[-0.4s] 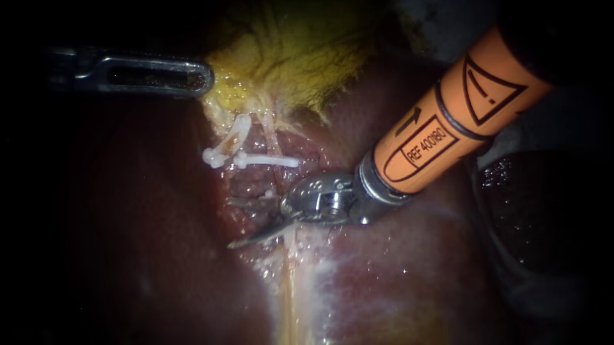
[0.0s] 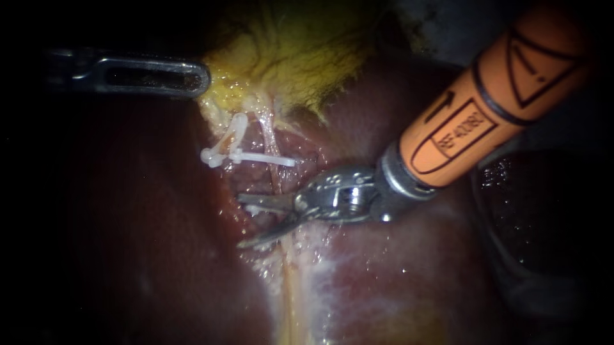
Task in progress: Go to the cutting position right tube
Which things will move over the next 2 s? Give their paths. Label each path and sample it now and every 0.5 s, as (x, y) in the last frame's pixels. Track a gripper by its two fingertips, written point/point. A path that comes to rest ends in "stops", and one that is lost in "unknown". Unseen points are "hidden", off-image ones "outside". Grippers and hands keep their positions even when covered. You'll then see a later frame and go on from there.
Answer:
right gripper: (237, 197)/(238, 246) (297, 180)/(299, 226) (279, 177)/(275, 213) (254, 180)/(256, 214) (225, 188)/(240, 225)

